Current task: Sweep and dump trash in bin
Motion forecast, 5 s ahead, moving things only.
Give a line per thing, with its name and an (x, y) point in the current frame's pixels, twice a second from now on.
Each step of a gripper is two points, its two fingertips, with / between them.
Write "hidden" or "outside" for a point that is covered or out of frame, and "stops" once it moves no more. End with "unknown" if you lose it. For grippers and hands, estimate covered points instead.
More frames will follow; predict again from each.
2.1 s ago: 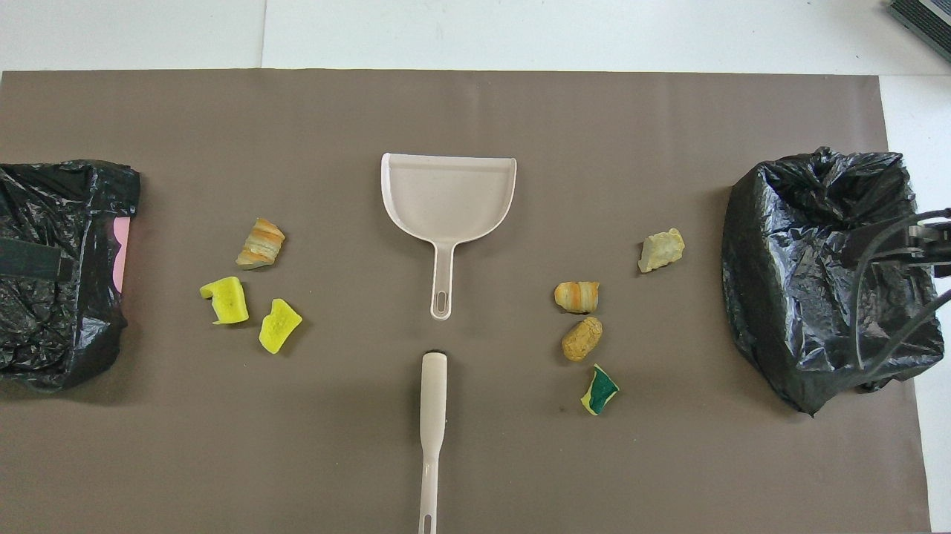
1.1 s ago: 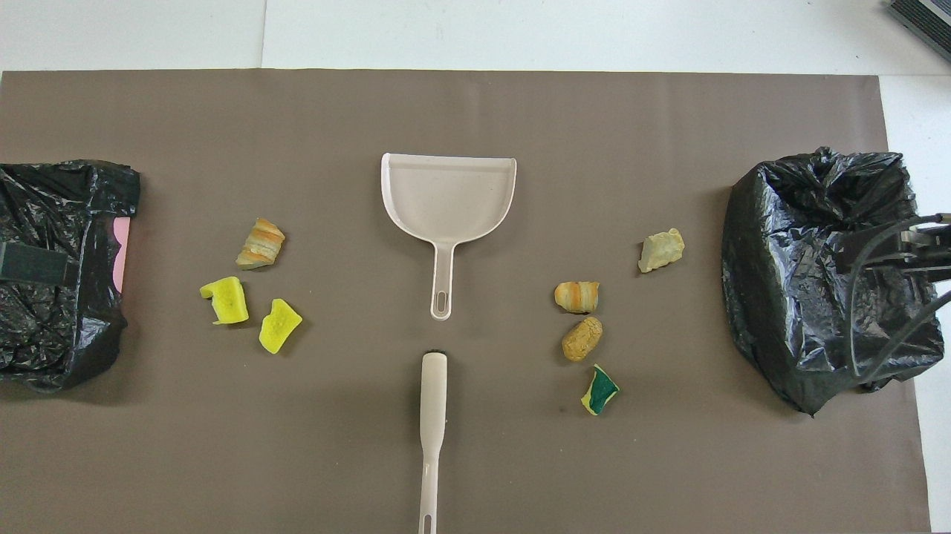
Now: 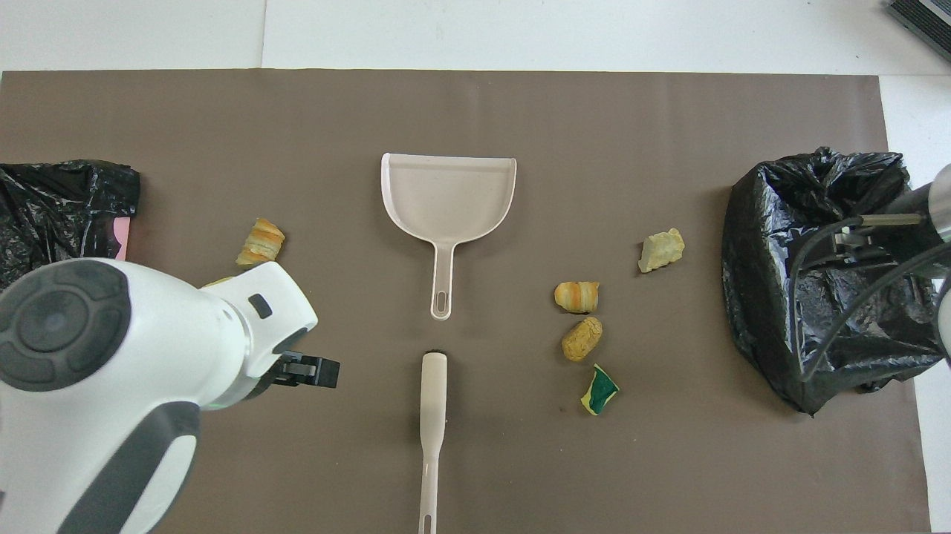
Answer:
beige hand brush: (432, 441) (432, 441) (432, 441) (432, 441) (432, 441) (427, 445) (403, 457) (325, 451) (233, 401) (176, 352) (168, 334)
robot's left gripper: (336, 379)/(264, 369) (420, 441)/(356, 432) (454, 472)/(396, 463) (454, 467)/(398, 458) (445, 466)/(404, 459) (423, 471)/(409, 467) (398, 500)/(383, 494) (318, 503)/(301, 497) (234, 435)/(217, 433) (170, 362)/(154, 364) (176, 345)/(161, 348)
robot's right gripper: (861, 264)/(780, 264) (754, 239)/(681, 240) (635, 238)/(568, 231) (551, 241)/(489, 229) (506, 254)/(448, 242) (474, 268)/(417, 259) (478, 272)/(423, 262) (484, 278)/(432, 268) (482, 279)/(437, 271) (471, 280)/(446, 276) (467, 282)/(449, 280)

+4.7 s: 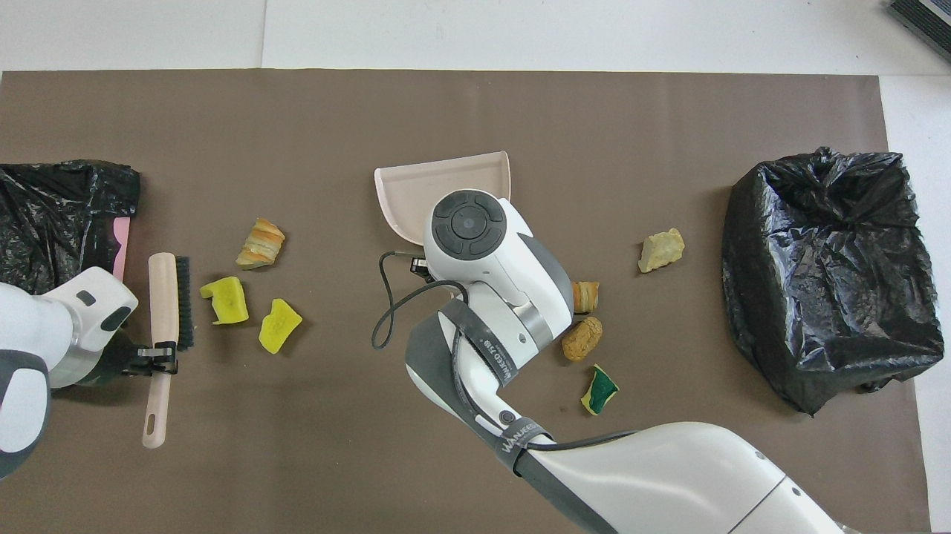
beige dustpan: (444, 212) (467, 216) (462, 221) (460, 238) (468, 281) (470, 314) (469, 327) stops
beige hand brush: (163, 343) (171, 328) (216, 323) (254, 316) (244, 300) (239, 293) (298, 316) (357, 346) (378, 365) (344, 395) (310, 424)
orange-striped bread piece: (262, 243) (262, 243) (277, 242) (292, 242) (297, 242) (297, 242) (350, 264) (404, 294) (431, 314) stops
notched yellow sponge piece: (226, 300) (226, 300) (259, 308) (289, 315) (283, 302) (274, 292) (329, 311) (387, 340) (421, 366) stops
yellow sponge piece: (279, 325) (279, 325) (295, 333) (310, 340) (314, 341) (314, 341) (333, 353) (349, 363) hidden hidden (347, 360)
robot's left gripper: (174, 351)/(158, 354) (178, 340)/(163, 343) (229, 334)/(214, 336) (266, 337)/(251, 338) (232, 310)/(217, 310) (253, 312)/(238, 312) (318, 331)/(303, 329) (371, 375)/(357, 371) (393, 381)/(378, 382) (314, 402)/(298, 408) (327, 437)/(312, 443)
robot's right gripper: (468, 280)/(449, 277) (470, 283)/(452, 283) (507, 262)/(490, 271) (543, 274)/(533, 290) (555, 300)/(553, 318) (551, 315)/(551, 334) stops

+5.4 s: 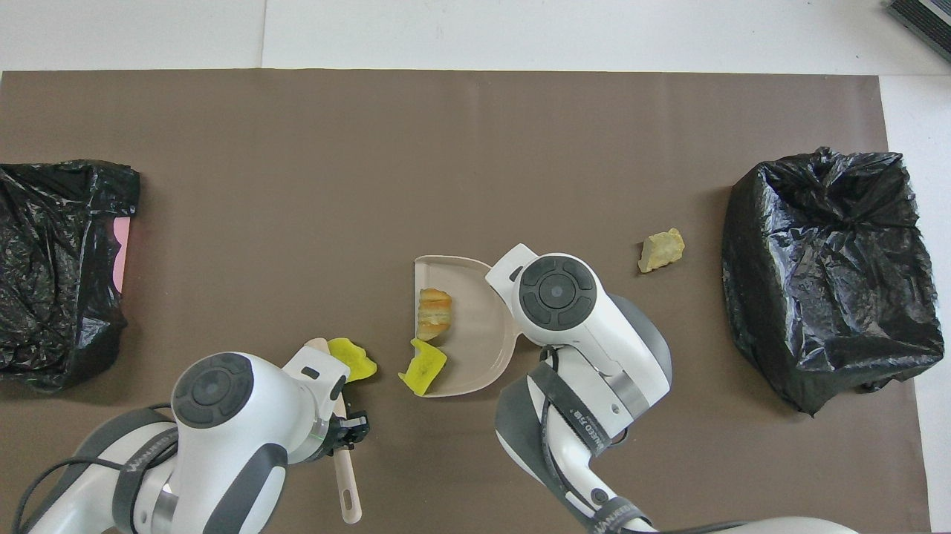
beige dustpan: (468, 326) (462, 323) (467, 316) (476, 301) (526, 288) (639, 275) (761, 270) (879, 263) (910, 267) stops
beige hand brush: (334, 427) (416, 416) (402, 398) (378, 390) (400, 414) (440, 437) (455, 438) (465, 434) stops
orange-striped bread piece: (432, 314) (437, 306) (445, 293) (456, 279) (501, 263) (604, 248) (724, 243) (851, 234) (882, 239) (841, 256) (794, 268)
notched yellow sponge piece: (422, 366) (466, 354) (477, 342) (487, 328) (538, 314) (650, 299) (775, 293) (902, 281) (935, 281) (903, 288) (858, 288)
yellow sponge piece: (352, 359) (436, 352) (444, 338) (451, 324) (499, 310) (609, 298) (733, 295) (862, 287) (896, 292) (870, 304) (840, 308)
robot's left gripper: (397, 438)/(382, 441) (430, 430)/(416, 431) (410, 413)/(395, 416) (390, 413)/(373, 416) (420, 437)/(404, 438) (462, 450)/(446, 452) (465, 455)/(450, 456) (480, 446)/(442, 449) (468, 403)/(411, 414) (374, 330)/(314, 344) (268, 312)/(204, 321)
robot's right gripper: (550, 312)/(550, 331) (543, 314)/(542, 333) (547, 309)/(547, 328) (568, 291)/(566, 310) (637, 262)/(637, 282) (740, 244)/(745, 265) (898, 239)/(904, 261) outside outside outside outside

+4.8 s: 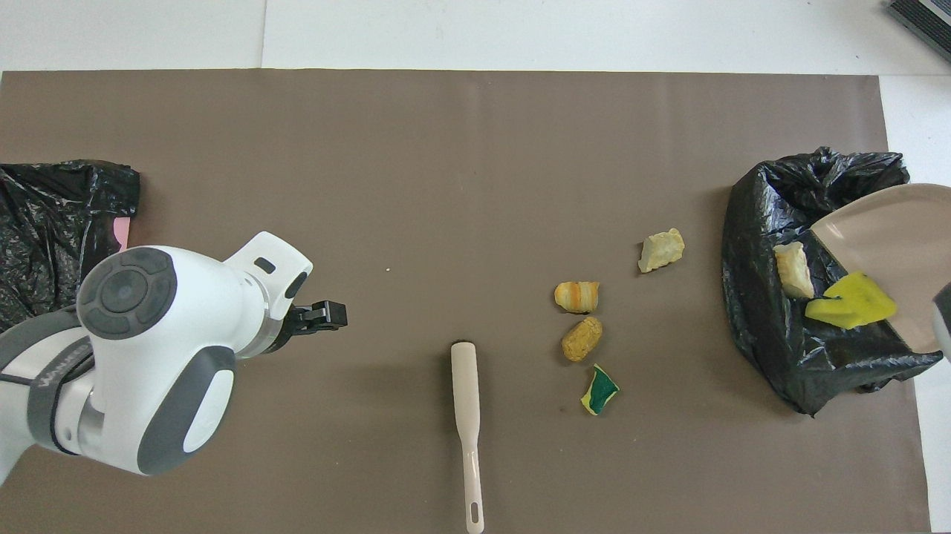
beige dustpan: (901, 264) (915, 264) (921, 258) (901, 250) (796, 225) (711, 213) (657, 209) (557, 204) (502, 201) (478, 196) (473, 194)
notched yellow sponge piece: (862, 295) (853, 279) (853, 273) (853, 271) (853, 271) hidden hidden (853, 271) stops
robot's left gripper: (318, 320)/(256, 330) (215, 294)/(149, 303) (167, 272)/(92, 277) (142, 256)/(59, 259) (135, 263)/(49, 265) (122, 257)/(33, 259) (106, 270)/(13, 273) (92, 269)/outside (92, 269)/outside (96, 270)/(3, 275) (68, 268)/outside
robot's right gripper: outside outside outside outside (916, 237)/(909, 260) (804, 267)/(789, 284) (682, 282)/(663, 290) (565, 283)/(545, 284) (486, 261)/(468, 260) (493, 257)/(443, 254) (517, 311)/(456, 311)

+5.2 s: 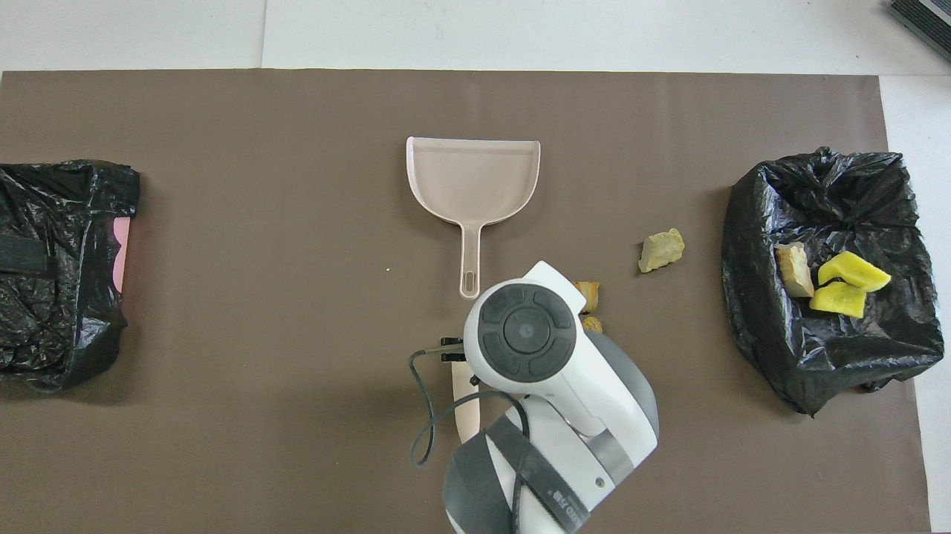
beige hand brush: (468, 433) (468, 433) (468, 433) (468, 433) (468, 433) (481, 431) (548, 416) (639, 356) (706, 293) (699, 299) (654, 325)
pale dumpling piece: (661, 249) (661, 249) (661, 249) (661, 249) (661, 249) (661, 249) (661, 249) (661, 249) (661, 249) (651, 254) (609, 275)
robot's left gripper: (45, 267)/outside (38, 267)/outside (37, 267)/outside (34, 267)/outside (45, 273)/outside (117, 261)/(26, 264) (218, 212)/(142, 213) (401, 199)/(337, 209) (483, 221)/(427, 231) (497, 237)/(444, 243) (475, 248)/(454, 250)
robot's right gripper: (530, 347)/(467, 350) (519, 429)/(458, 437) (499, 461)/(449, 467) (496, 460)/(456, 465) (487, 467)/(461, 471) (487, 467)/(472, 468) (556, 457)/(539, 457) (682, 370)/(665, 373) (724, 323)/(708, 326) (712, 335)/(697, 339) (661, 354)/(647, 359)

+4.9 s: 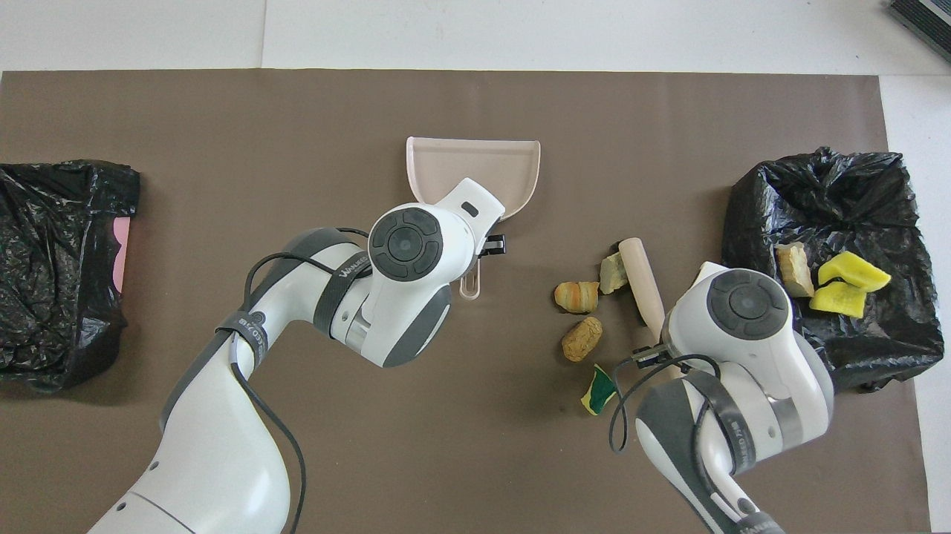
beige dustpan: (473, 194) (455, 180) (425, 178) (410, 242) (411, 290) (425, 303) stops
beige hand brush: (658, 323) (637, 332) (636, 391) (635, 463) (591, 460) (552, 432) (515, 382) (539, 360) (627, 337) (613, 351) (588, 356)
small striped croissant piece: (576, 297) (544, 318) (542, 319) (542, 319) (542, 319) (535, 309) (511, 278) (505, 266) stops
pale dumpling piece: (615, 271) (581, 289) (580, 286) (580, 286) (580, 286) (579, 285) (576, 282) (576, 282) (576, 282) (566, 283) (556, 283)
brown nugget: (581, 338) (581, 338) (581, 338) (581, 338) (581, 338) (581, 333) (580, 317) (580, 317) (580, 317) (568, 318) (557, 319)
green and yellow sponge piece: (599, 390) (599, 390) (599, 390) (599, 390) (590, 389) (551, 362) (475, 321) (421, 322) stops
robot's left gripper: (480, 247)/(452, 250) (437, 236)/(419, 232) (390, 235)/(373, 225) (340, 282)/(331, 264) (335, 327)/(328, 309) (363, 339)/(356, 322) stops
robot's right gripper: (669, 352)/(655, 357) (661, 362)/(646, 368) (654, 419)/(637, 420) (641, 501)/(625, 494) (595, 505)/(580, 497) (526, 443)/(512, 437) (516, 414)/(501, 414) (567, 384)/(551, 386) (644, 366)/(628, 366) (638, 384)/(622, 384) (559, 382)/(544, 385)

